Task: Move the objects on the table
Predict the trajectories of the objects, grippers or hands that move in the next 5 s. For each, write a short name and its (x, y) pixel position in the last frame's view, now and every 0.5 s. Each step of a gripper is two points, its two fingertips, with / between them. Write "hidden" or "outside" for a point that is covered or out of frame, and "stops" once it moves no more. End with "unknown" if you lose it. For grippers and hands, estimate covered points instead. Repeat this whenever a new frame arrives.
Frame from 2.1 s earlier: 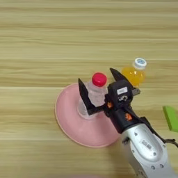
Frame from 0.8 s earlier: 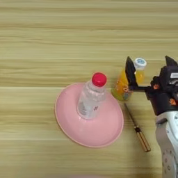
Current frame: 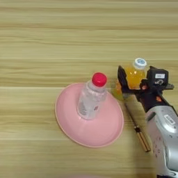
orange juice bottle with white cap: (130, 80) (130, 80) (128, 80) (127, 80) (136, 81) (146, 82) (147, 82) stops
black robot gripper: (120, 65)/(150, 66) (119, 68)/(148, 69) (116, 69)/(143, 71) (115, 70)/(140, 73) (124, 71)/(149, 74) (134, 71)/(160, 74) (132, 70)/(163, 74) (131, 70)/(165, 75) (132, 72)/(167, 77) (132, 83)/(168, 86) (131, 97)/(168, 98)

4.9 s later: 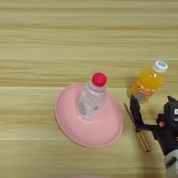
black robot gripper: (132, 95)/(168, 96) (131, 113)/(167, 111) (131, 124)/(166, 124) (129, 130)/(163, 129) (124, 135)/(158, 134) (123, 135)/(156, 134) (122, 134)/(155, 134) (122, 134)/(155, 134) (125, 134)/(151, 135) (129, 134)/(147, 135) (132, 133)/(146, 133)

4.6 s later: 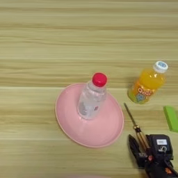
screwdriver with orange and black handle: (137, 129) (139, 127) (141, 125) (137, 122) (124, 115) (112, 109) (108, 112) (108, 113) (102, 117) stops
black robot gripper: (130, 134)/(146, 135) (133, 132)/(146, 132) (137, 130)/(146, 130) (134, 126)/(141, 126) (122, 120)/(129, 119) (110, 113)/(117, 112) (107, 117)/(113, 116) (106, 118)/(112, 117) (105, 120)/(115, 119) (101, 120)/(119, 118) (96, 121)/(123, 118)

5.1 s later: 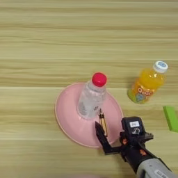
clear bottle with red cap: (92, 97) (92, 97) (92, 97) (92, 97) (92, 97) (92, 97) (92, 97) (93, 97) (95, 96) (105, 93) (122, 91)
black robot gripper: (95, 121)/(123, 118) (89, 120)/(118, 114) (83, 113)/(112, 106) (78, 104)/(107, 97) (75, 101)/(107, 96) (74, 99)/(107, 95) (74, 97)/(107, 95) (75, 97)/(105, 97) (78, 95)/(104, 98) (88, 92)/(114, 96) (103, 89)/(131, 95)

